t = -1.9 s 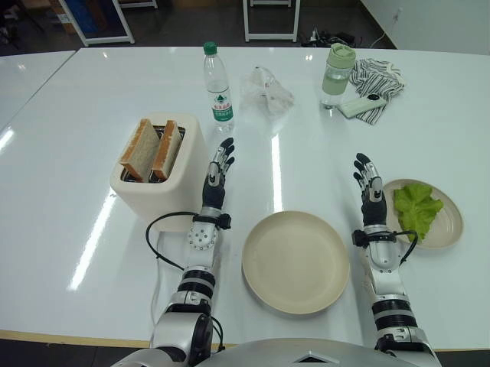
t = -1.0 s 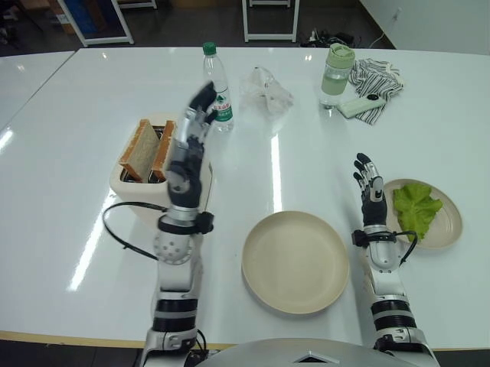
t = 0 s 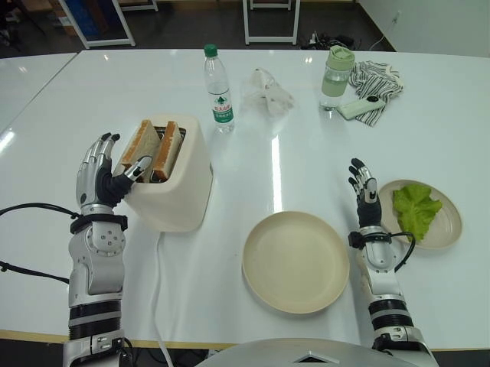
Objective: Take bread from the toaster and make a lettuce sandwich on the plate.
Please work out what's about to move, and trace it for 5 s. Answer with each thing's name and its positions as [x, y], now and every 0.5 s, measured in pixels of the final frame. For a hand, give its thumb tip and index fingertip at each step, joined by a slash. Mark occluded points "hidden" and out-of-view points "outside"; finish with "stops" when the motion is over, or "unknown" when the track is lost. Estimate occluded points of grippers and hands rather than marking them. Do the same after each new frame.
slice of white bread: [141, 155] [140, 154] [124, 98] [220, 136] [292, 220] [300, 254] [298, 256] [295, 258] stops
large beige plate: [296, 262] [296, 262] [296, 262] [296, 262] [296, 262] [295, 262] [291, 260] [288, 259] stops
left robot hand: [149, 159]/[117, 136] [139, 163]/[122, 151] [109, 121]/[89, 104] [192, 158]/[173, 137] [271, 208]/[265, 194] [283, 235]/[280, 219] [268, 222]/[274, 203] [252, 209]/[268, 186] [240, 198]/[263, 173] stops
right robot hand: [371, 181]/[354, 160] [372, 181]/[355, 161] [372, 183]/[356, 162] [375, 182]/[359, 162] [385, 181]/[371, 160] [389, 180]/[377, 158] [400, 181]/[405, 151] [410, 182]/[433, 144] [419, 187]/[453, 144] [421, 204]/[444, 172] [422, 221]/[435, 201]

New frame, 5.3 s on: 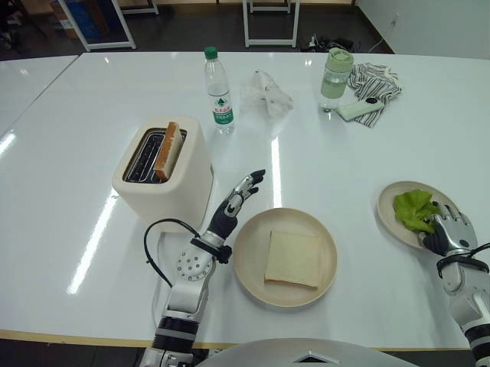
green lettuce leaf: [416, 211] [406, 197] [382, 194] [302, 230] [287, 246] [285, 249] [283, 252] [287, 255] stops
left robot hand: [240, 196]/[263, 171] [240, 197]/[263, 173] [239, 197]/[260, 172] [231, 192]/[251, 167] [226, 187]/[245, 164] [227, 187]/[245, 164] [227, 187]/[246, 164] [227, 187]/[245, 164] [223, 182]/[223, 128] [202, 175]/[179, 118] [174, 164]/[134, 135]
right robot hand: [423, 232]/[430, 218] [423, 215]/[424, 196] [408, 207]/[403, 184] [330, 238]/[318, 214] [315, 252]/[302, 230] [313, 257]/[300, 236] [312, 262]/[299, 242] [326, 271]/[328, 230] [378, 238]/[366, 196] [401, 213]/[378, 176] [398, 214]/[377, 179]

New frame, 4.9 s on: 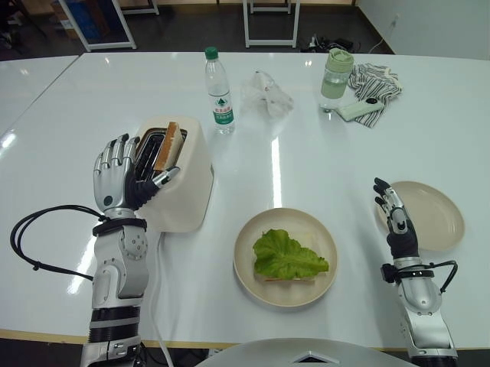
slice of white bread: [289, 256] [289, 256] [289, 256] [289, 256] [289, 256] [289, 256] [289, 256] [287, 255] [283, 254] [276, 253] [272, 252]
slice of white bread: [168, 155] [160, 127] [151, 100] [218, 141] [282, 202] [290, 230] [289, 242] [288, 246] [285, 246] [276, 245] [272, 243]
green lettuce leaf: [288, 256] [288, 256] [288, 256] [288, 256] [288, 256] [288, 256] [288, 256] [286, 256] [283, 256] [275, 254] [272, 251]
large beige plate: [285, 258] [285, 258] [285, 258] [285, 258] [285, 258] [285, 258] [285, 258] [283, 256] [278, 254] [270, 252] [266, 251]
left robot hand: [178, 169]/[138, 138] [155, 143]/[121, 119] [131, 117]/[104, 100] [190, 139]/[176, 126] [259, 182]/[253, 171] [273, 208]/[267, 198] [274, 220]/[268, 210] [273, 224]/[268, 215] [271, 225]/[266, 216] [264, 224]/[258, 216] [253, 209]/[239, 191]
right robot hand: [398, 213]/[377, 179] [396, 214]/[376, 181] [393, 215]/[375, 183] [394, 216]/[377, 184] [396, 217]/[380, 187] [395, 218]/[380, 190] [390, 218]/[377, 190] [344, 245]/[337, 200] [298, 296]/[289, 235] [278, 313]/[267, 255] [271, 307]/[263, 254]

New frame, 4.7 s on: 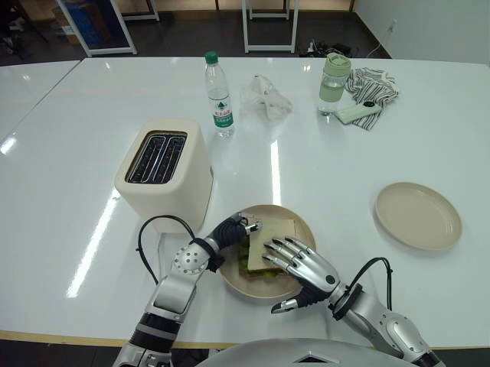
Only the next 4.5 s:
slice of white bread: [272, 252] [272, 251] [273, 250] [274, 250] [274, 250] [275, 250] [282, 238] [292, 214] [296, 197] [299, 183]
slice of white bread: [272, 245] [272, 242] [274, 241] [276, 240] [276, 240] [277, 240] [284, 228] [297, 203] [300, 186] [302, 172]
green lettuce leaf: [272, 252] [272, 251] [272, 249] [273, 248] [273, 248] [274, 248] [281, 236] [292, 212] [295, 195] [298, 181]
large beige plate: [266, 252] [266, 250] [266, 250] [266, 250] [266, 250] [266, 250] [275, 237] [287, 211] [291, 194] [295, 180]
left robot hand: [260, 224]/[253, 216] [248, 199]/[230, 174] [244, 196]/[231, 174] [245, 208]/[250, 202] [220, 266]/[226, 252] [213, 289]/[218, 273] [228, 277]/[231, 263] [249, 246]/[252, 228] [259, 212]/[264, 188] [266, 184]/[273, 155]
right robot hand: [272, 310]/[263, 256] [270, 305]/[263, 253] [284, 284]/[281, 243] [308, 254]/[312, 228] [330, 294]/[325, 273] [327, 310]/[319, 291] [311, 298]/[305, 281] [309, 268]/[306, 250] [323, 238]/[318, 212] [334, 215]/[328, 181]

